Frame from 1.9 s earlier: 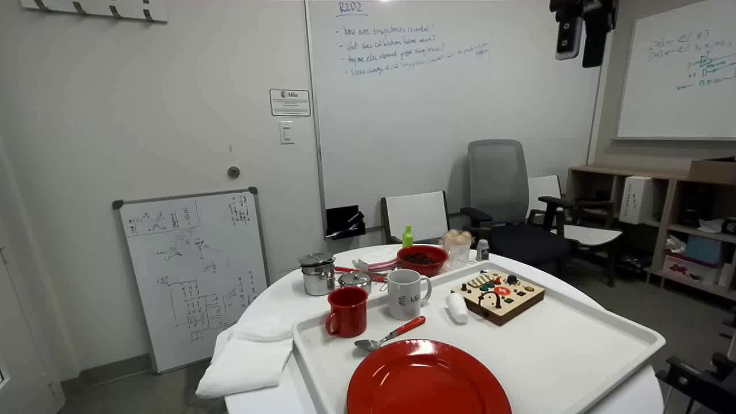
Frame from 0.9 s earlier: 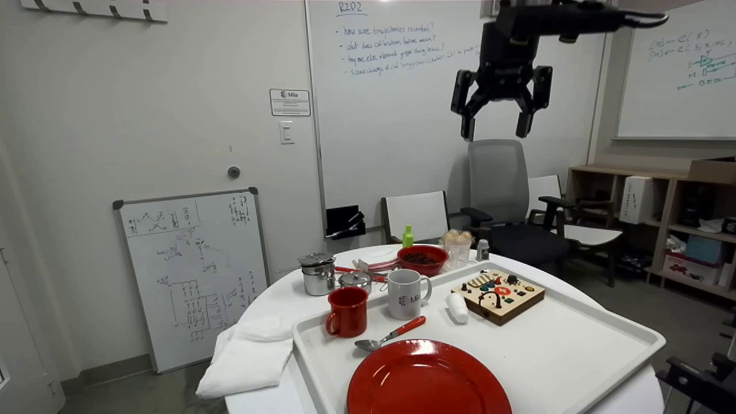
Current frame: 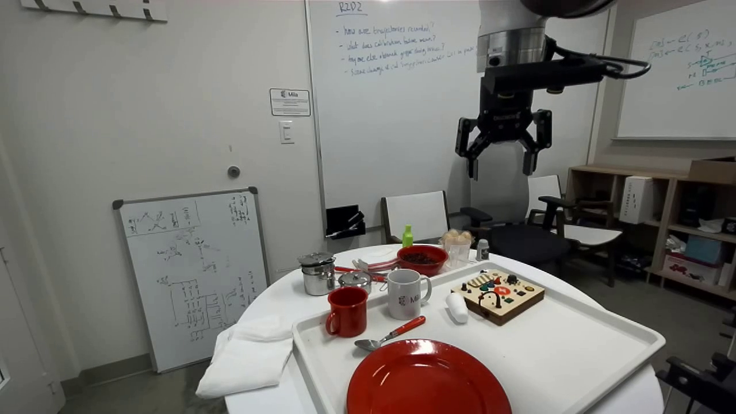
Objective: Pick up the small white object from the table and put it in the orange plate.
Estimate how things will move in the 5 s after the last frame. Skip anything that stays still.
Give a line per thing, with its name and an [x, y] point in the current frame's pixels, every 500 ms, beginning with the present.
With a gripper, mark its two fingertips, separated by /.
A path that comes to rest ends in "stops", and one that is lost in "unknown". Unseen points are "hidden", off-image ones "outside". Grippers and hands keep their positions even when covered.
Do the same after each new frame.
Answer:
gripper: [524, 177]/[474, 182] [501, 234]/[459, 239] [493, 266]/[455, 272] [494, 268]/[455, 273] [482, 274]/[446, 279] [476, 284]/[440, 287] [471, 293]/[436, 295] [472, 298]/[437, 300] [475, 304]/[439, 306] [474, 311]/[441, 313] [467, 316]/[449, 317]

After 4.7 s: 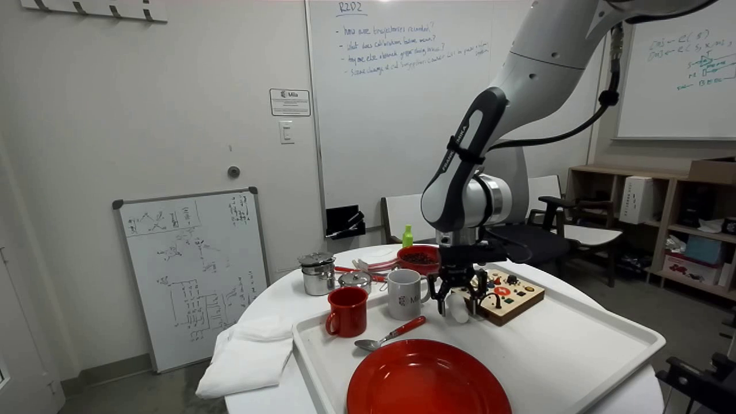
small white cup: [457, 307] [452, 305] [447, 304] [445, 305] [454, 320] [457, 331] [451, 341] [462, 368] [467, 386] [460, 390] [453, 391]
gripper: [472, 314]/[443, 315] [466, 316]/[450, 317] [459, 316]/[442, 316] [455, 315]/[438, 312] [474, 335]/[455, 329] [472, 340]/[451, 331] [466, 346]/[444, 338] [483, 373]/[459, 368] [493, 392]/[468, 391] [481, 389]/[455, 390] [485, 382]/[439, 384]

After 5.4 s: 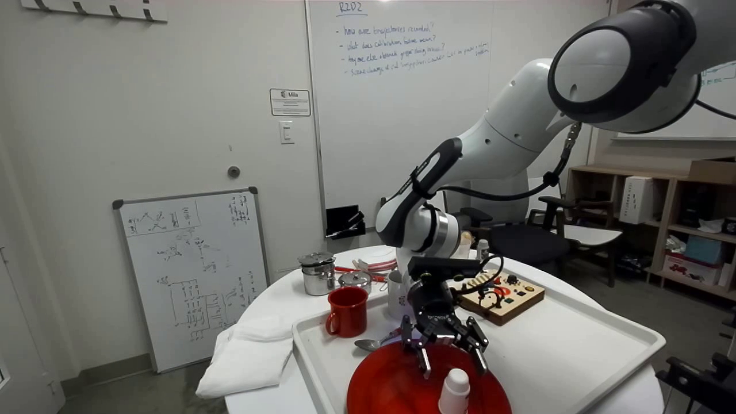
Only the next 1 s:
gripper: [483, 376]/[431, 377] [475, 358]/[426, 357] [460, 307]/[416, 309]

